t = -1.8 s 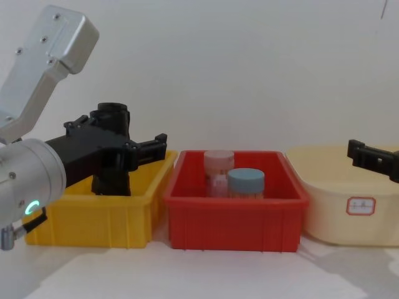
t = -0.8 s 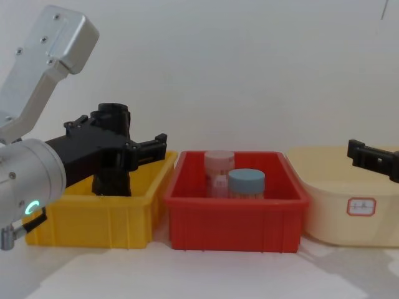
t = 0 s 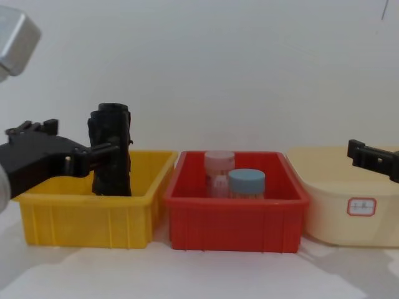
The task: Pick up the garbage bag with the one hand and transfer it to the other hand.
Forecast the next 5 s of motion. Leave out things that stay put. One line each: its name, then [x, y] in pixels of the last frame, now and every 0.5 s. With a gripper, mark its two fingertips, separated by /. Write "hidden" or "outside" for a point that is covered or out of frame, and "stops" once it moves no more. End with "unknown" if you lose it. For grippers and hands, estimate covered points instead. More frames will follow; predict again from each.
black garbage bag roll: [110, 170] [110, 170] [110, 170] [110, 170] [111, 170] [112, 170] [112, 166] [115, 143] [132, 91] [180, 62] [239, 60]
robot's left gripper: [63, 124]/[120, 142] [40, 131]/[97, 145] [57, 133]/[109, 141] [76, 128]/[126, 134] [85, 125]/[132, 130] [95, 127]/[140, 131] [105, 126]/[134, 128] [106, 102]/[126, 103] [126, 43]/[143, 45] [177, 11]/[194, 12] [247, 10]/[264, 10]

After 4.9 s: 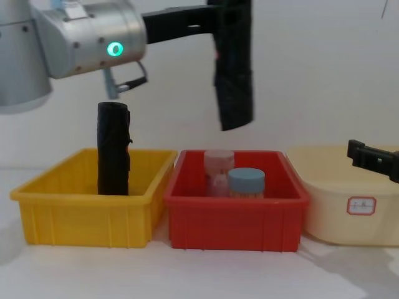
black garbage bag roll: [233, 59] [262, 66] [291, 74] [320, 82] [321, 83] [322, 83] [322, 83] stops
robot's left gripper: [232, 8]/[249, 8] [292, 21]/[309, 19] [312, 26]/[329, 24] [319, 29]/[336, 27] stops
robot's right gripper: [349, 143]/outside [349, 142]/outside [349, 142]/outside [345, 136]/outside [318, 114]/[374, 103] [306, 118]/[359, 109] [301, 119]/[352, 113] [292, 120]/[342, 115] [289, 122]/[339, 110] [297, 119]/[337, 108] [303, 120]/[331, 113]

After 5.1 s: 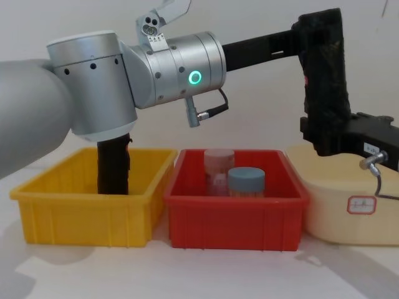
black garbage bag roll: [325, 82] [347, 78] [369, 75] hidden hidden hidden hidden hidden hidden hidden hidden
robot's left gripper: [321, 30]/[339, 28] [313, 31]/[351, 25] [308, 32]/[355, 25] [308, 32]/[355, 25] [308, 32]/[355, 25] [303, 30]/[350, 23] [261, 16]/[309, 11] outside outside outside outside
robot's right gripper: [303, 120]/[331, 113] [308, 120]/[336, 114] [340, 109]/[368, 106] [398, 89]/outside outside outside [357, 43]/outside [310, 71]/[362, 60] [273, 90]/[323, 78] [234, 120]/[281, 103] [224, 146]/[269, 128]

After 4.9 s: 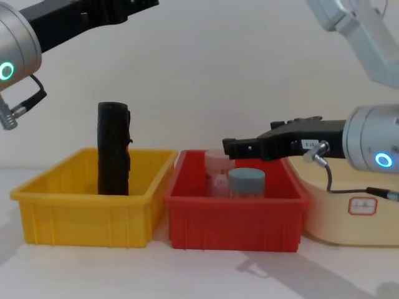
jar with blue lid: [246, 200] [246, 200] [246, 200] [246, 200] [246, 200] [246, 200] [245, 198] [247, 174] [269, 125] [313, 93] [331, 134]
robot's right gripper: [224, 142]/[269, 124] [222, 159]/[266, 141] [218, 169]/[260, 150] [220, 168]/[262, 150] [226, 170]/[267, 153] [221, 179]/[262, 161] [222, 180]/[253, 167] [226, 163]/[254, 153] [248, 91]/[278, 86] [303, 55]/[334, 51] [321, 93]/[360, 83]

